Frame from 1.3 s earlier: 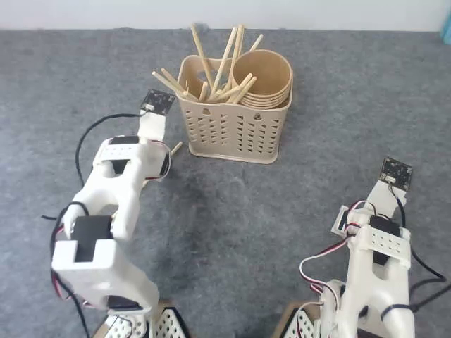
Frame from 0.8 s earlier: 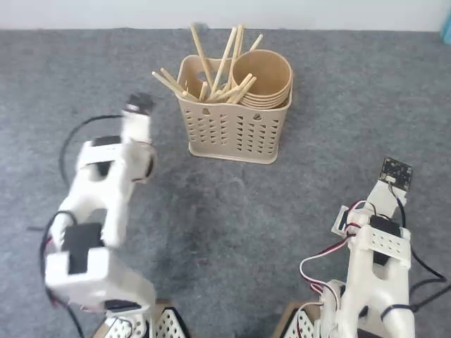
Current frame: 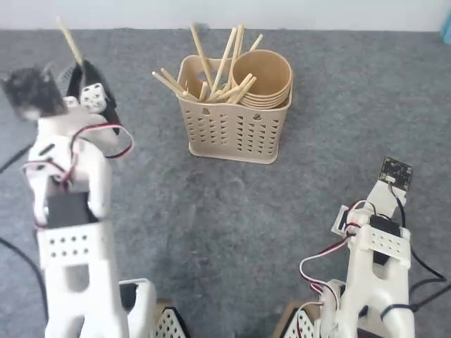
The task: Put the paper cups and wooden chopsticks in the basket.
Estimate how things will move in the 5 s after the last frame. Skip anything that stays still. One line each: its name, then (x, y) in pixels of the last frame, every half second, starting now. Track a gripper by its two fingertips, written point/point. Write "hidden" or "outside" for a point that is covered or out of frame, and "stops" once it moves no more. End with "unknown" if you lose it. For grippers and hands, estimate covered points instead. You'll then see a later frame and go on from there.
wooden chopstick: (82, 66) (133, 35) (156, 61) (180, 87) (199, 107) stops
left gripper: (79, 62)/(85, 61) (99, 16)/(109, 12) (114, 21)/(134, 17) (130, 26)/(160, 23) (139, 42)/(175, 38) (124, 98)/(144, 96) (109, 154)/(113, 153) (122, 191)/(127, 190) (128, 209)/(132, 208) (129, 215)/(134, 214) (130, 219)/(135, 219)
right gripper: (359, 234)/(364, 236) (359, 234)/(364, 236) (359, 234)/(364, 236) (359, 234)/(364, 236) (358, 232)/(363, 234) (352, 225)/(357, 226) (346, 217)/(351, 218) (330, 225)/(335, 225) (324, 229)/(329, 229) stops

